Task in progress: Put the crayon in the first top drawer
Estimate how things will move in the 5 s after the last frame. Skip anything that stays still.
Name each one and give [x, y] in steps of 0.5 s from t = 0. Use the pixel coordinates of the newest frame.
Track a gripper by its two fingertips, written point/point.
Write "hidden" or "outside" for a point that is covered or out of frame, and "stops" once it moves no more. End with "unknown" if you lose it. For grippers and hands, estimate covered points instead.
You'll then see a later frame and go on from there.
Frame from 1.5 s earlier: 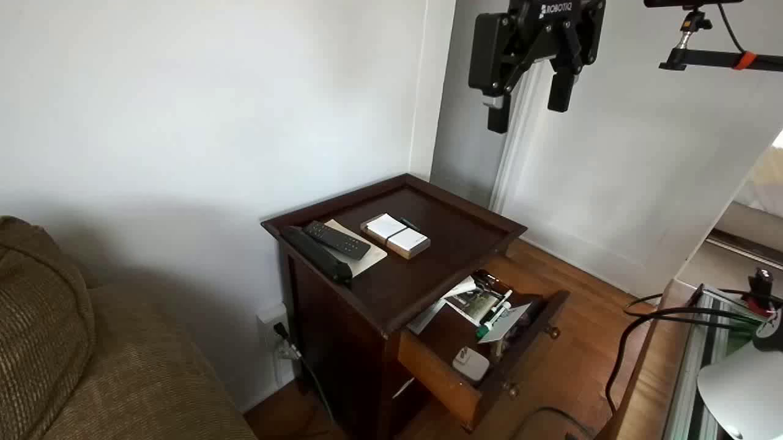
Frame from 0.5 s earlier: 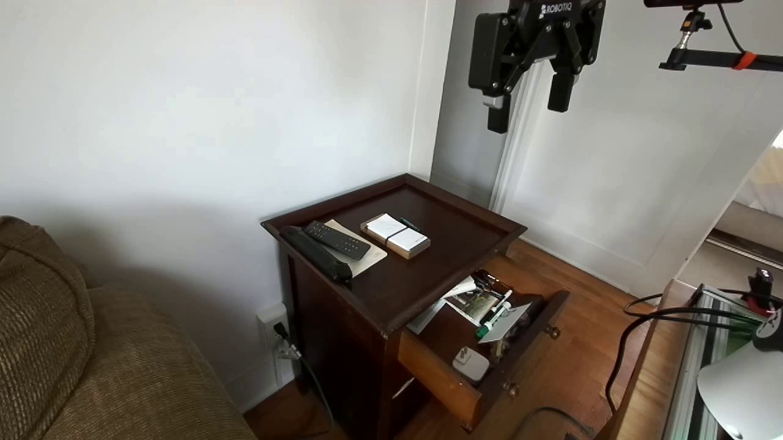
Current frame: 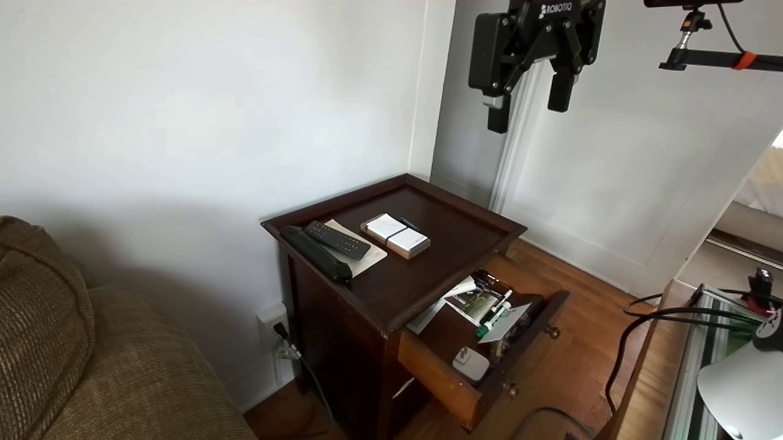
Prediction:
gripper: [554, 110]/[499, 131] [554, 110]/[499, 131] [555, 108]/[499, 128] [534, 118]/[483, 129] [507, 142]/[465, 155] [507, 152]/[468, 165] [517, 155]/[477, 164] [499, 168]/[466, 172] [470, 184]/[443, 191] [451, 193]/[426, 200] [449, 195]/[424, 202]

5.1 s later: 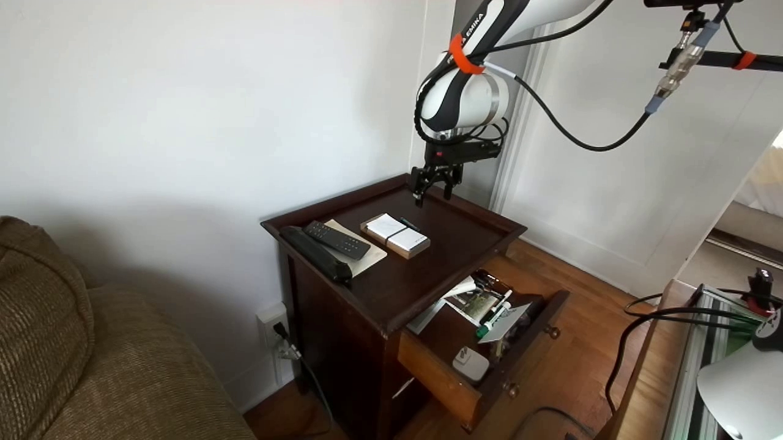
blue crayon: [411, 225] [411, 225] [411, 225] [411, 225] [412, 225] [417, 223] [423, 221] [436, 220] [453, 224] [464, 232] [474, 239]
gripper: [446, 198]/[421, 206] [438, 208]/[413, 216] [432, 214]/[409, 222] [428, 215]/[408, 223] [426, 217]/[408, 224] [420, 217]/[415, 219] [421, 218]/[418, 219] [436, 216]/[433, 217] [457, 223]/[454, 223] [476, 225]/[472, 225] [478, 230]/[474, 230]

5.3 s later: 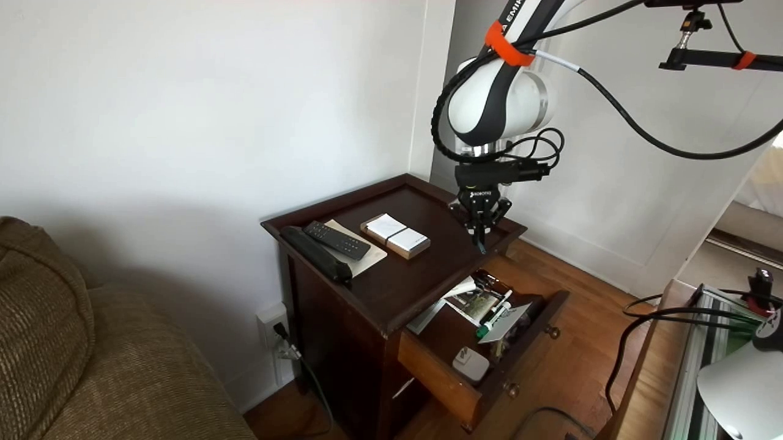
blue crayon: [480, 243] [490, 267] [498, 284] [505, 286] [504, 287] [505, 295] [503, 299] [496, 302] [469, 299] [454, 297] [454, 297]
gripper: [481, 243]/[477, 243] [493, 263]/[488, 263] [502, 277]/[497, 277] [509, 276]/[505, 275] [510, 278]/[506, 277] [512, 286]/[508, 284] [508, 290]/[504, 288] [513, 298]/[502, 293] [528, 304]/[496, 290] [533, 305]/[492, 291] [531, 296]/[487, 291]

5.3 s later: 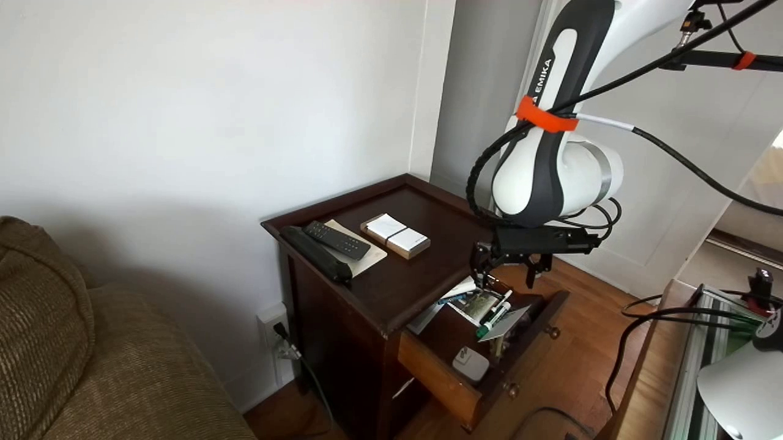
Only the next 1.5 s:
gripper: [526, 285]/[484, 286] [498, 266]/[462, 272] [497, 253]/[464, 262] [509, 241]/[479, 254]

